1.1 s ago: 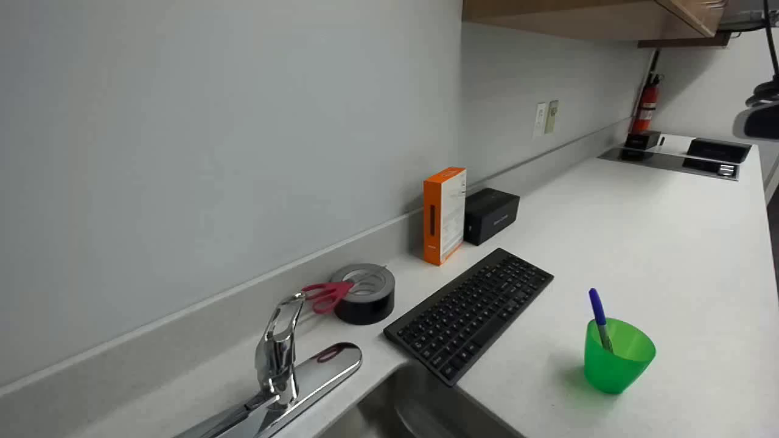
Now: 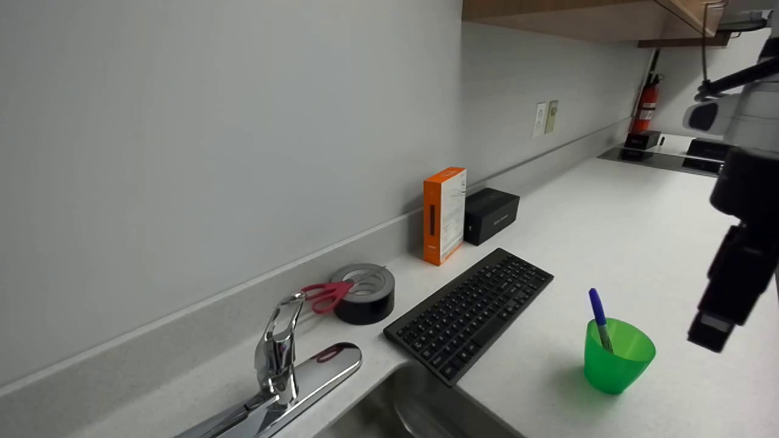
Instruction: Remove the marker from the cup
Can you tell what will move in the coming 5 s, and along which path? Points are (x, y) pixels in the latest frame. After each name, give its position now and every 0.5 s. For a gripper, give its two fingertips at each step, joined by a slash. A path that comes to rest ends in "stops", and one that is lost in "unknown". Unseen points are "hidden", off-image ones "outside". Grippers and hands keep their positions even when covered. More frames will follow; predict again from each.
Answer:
blue-capped marker: (605, 335) (605, 335) (605, 335) (605, 335) (605, 335) (605, 335) (621, 331) (649, 308) (658, 289) (665, 270) (652, 253)
green plastic cup: (618, 355) (618, 355) (618, 355) (618, 355) (618, 355) (618, 355) (628, 360) (634, 364) stops
gripper: (721, 301)/(704, 343) (673, 293)/(643, 320) (663, 292)/(631, 317) (617, 294)/(577, 313) (605, 297)/(565, 312) (598, 302)/(581, 308) (603, 303)/(597, 305) (629, 271)/(624, 273) (646, 232)/(641, 233) (647, 230)/(641, 231) (643, 218)/(637, 218)

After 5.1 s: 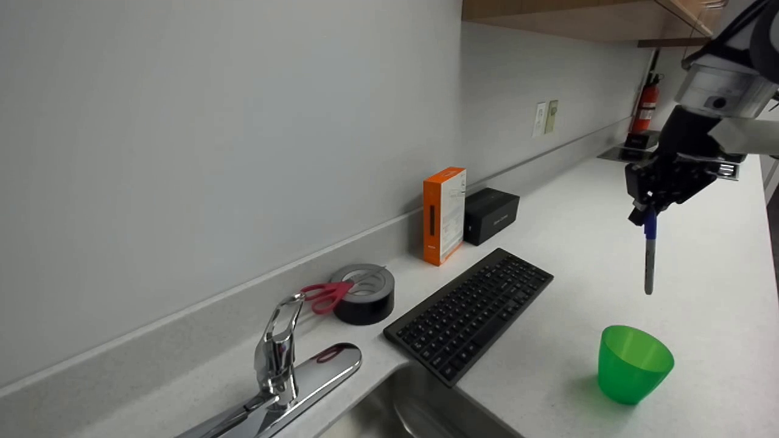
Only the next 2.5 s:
blue-capped marker: (650, 251) (639, 260) (643, 287) (619, 301) (600, 305) (600, 305)
gripper: (643, 222)/(636, 222) (632, 232)/(626, 232) (633, 260)/(627, 260) (603, 281)/(597, 281) (588, 276)/(569, 276) (596, 261)/(555, 259)

